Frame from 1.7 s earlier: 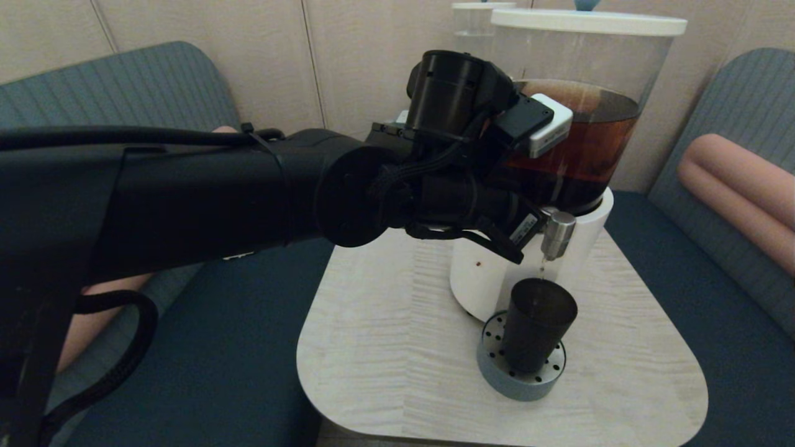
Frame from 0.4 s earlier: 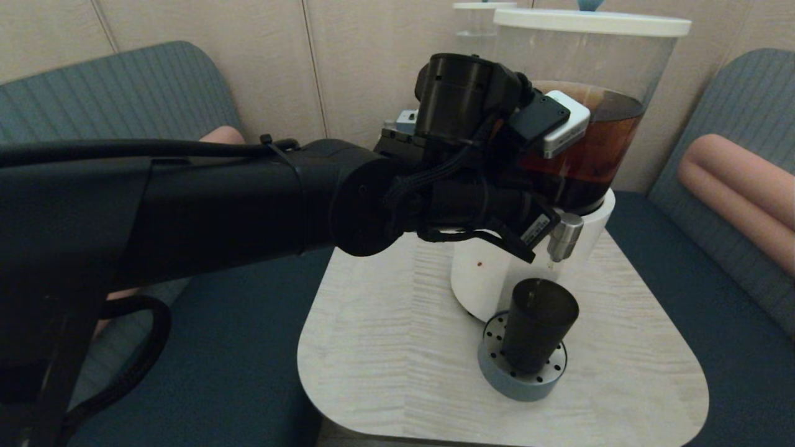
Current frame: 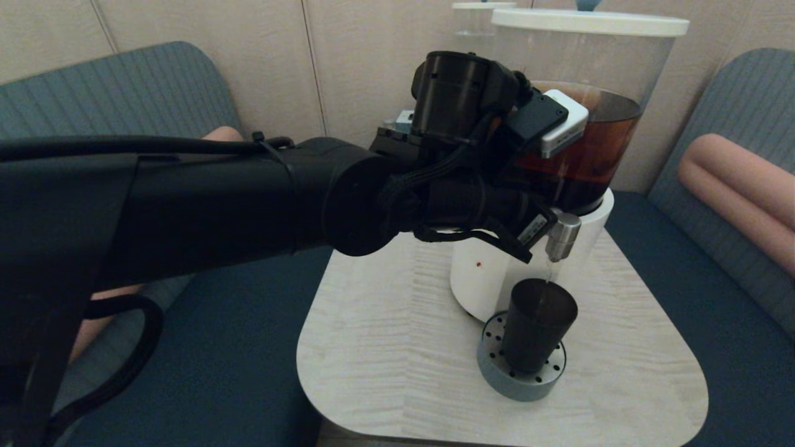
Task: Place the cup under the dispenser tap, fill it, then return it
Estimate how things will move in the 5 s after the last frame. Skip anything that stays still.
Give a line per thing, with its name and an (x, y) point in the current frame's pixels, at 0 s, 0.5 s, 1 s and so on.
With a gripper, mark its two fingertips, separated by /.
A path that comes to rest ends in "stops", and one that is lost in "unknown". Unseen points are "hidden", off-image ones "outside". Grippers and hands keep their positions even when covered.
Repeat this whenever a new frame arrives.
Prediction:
robot's left gripper: (542, 199)/(543, 200) (524, 204)/(525, 205) (523, 201)/(524, 202) (529, 200)/(530, 201) (534, 202)/(536, 203) (527, 214)/(528, 215) (528, 209)/(529, 210) (538, 214)/(539, 215) (547, 207)/(548, 208) (553, 212)/(555, 213) (556, 216)/(557, 217)

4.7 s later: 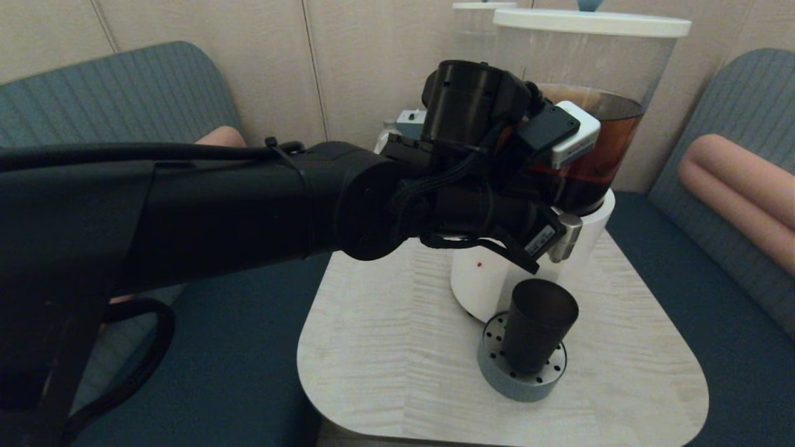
robot's left gripper: (554, 213)/(555, 214) (558, 216)/(559, 217) (561, 216)/(562, 217) (558, 219)/(559, 221) (539, 236)/(540, 238) (461, 219)/(462, 220) (301, 170)/(303, 172) (157, 184)/(159, 185) (92, 180)/(142, 209) (120, 223)/(134, 264) (174, 279)/(144, 387)

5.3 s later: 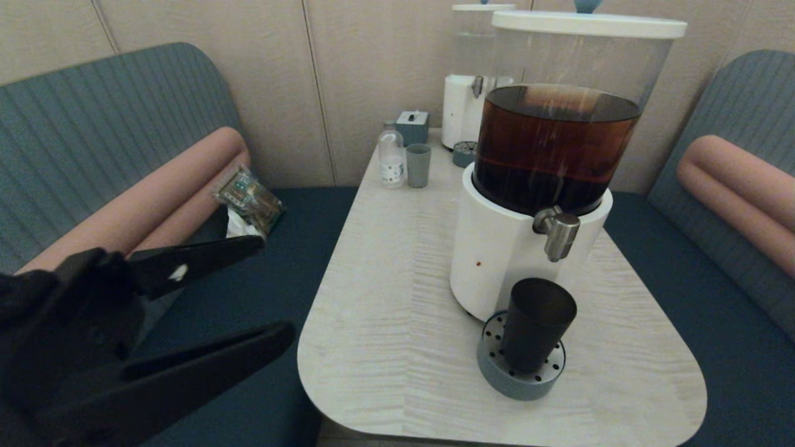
robot's left gripper: (257, 236)/(276, 318) (372, 257)/(419, 314) (422, 290)/(464, 343) (455, 294)/(497, 344) (477, 306)/(520, 358) (487, 303)/(532, 354) (492, 296)/(537, 345) (495, 294)/(540, 342) (506, 298)/(552, 352) (515, 294)/(562, 350) (516, 289)/(564, 342)

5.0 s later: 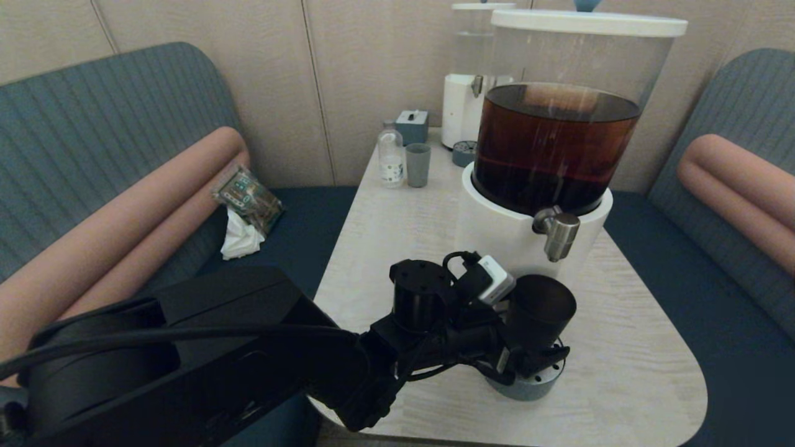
dark plastic cup: (535, 322) (535, 322) (535, 322) (534, 320) (532, 318) (531, 317) (511, 306) (490, 295) (459, 270) (425, 245) (400, 226)
robot's left gripper: (516, 289)/(564, 342) (519, 287)/(567, 339) (521, 285)/(568, 336) (521, 288)/(567, 338) (528, 294)/(558, 327) (525, 295)/(553, 324) (512, 294)/(541, 322) (485, 281)/(516, 304) (449, 256)/(481, 274) (419, 238)/(451, 252) (376, 213)/(407, 222)

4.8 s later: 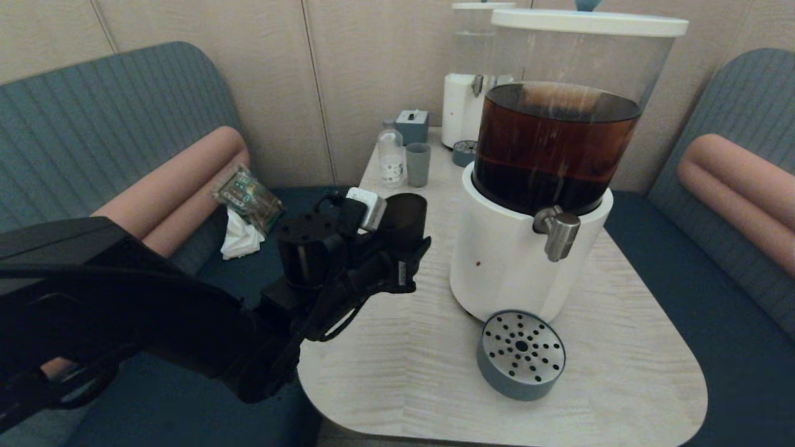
dark plastic cup: (402, 228) (396, 223) (389, 218) (384, 217) (382, 225) (379, 233) stops
robot's left gripper: (393, 225)/(425, 236) (369, 197)/(398, 204) (377, 207)/(405, 213) (375, 213)/(401, 219) (372, 227)/(396, 232) (372, 228)/(396, 233) (374, 232)/(397, 237) (373, 232)/(400, 238) (369, 234)/(404, 242) (366, 235)/(405, 245) (359, 242)/(402, 254)

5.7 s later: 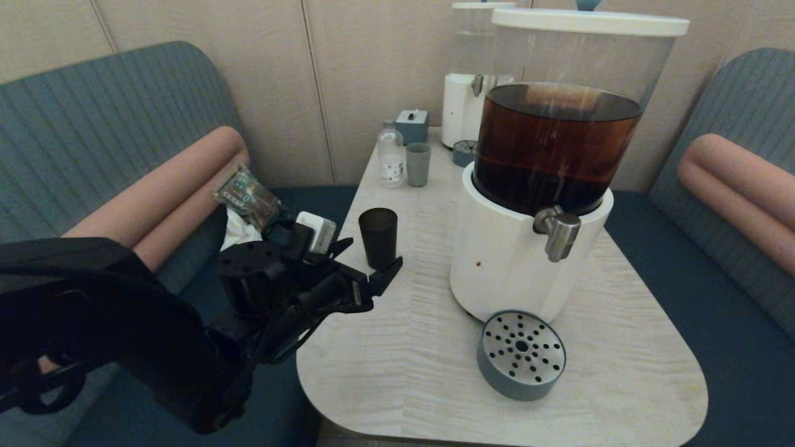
robot's left gripper: (350, 239)/(399, 257) (330, 211)/(357, 219) (265, 168)/(267, 169) (100, 140)/(102, 140) outside outside outside outside outside outside outside

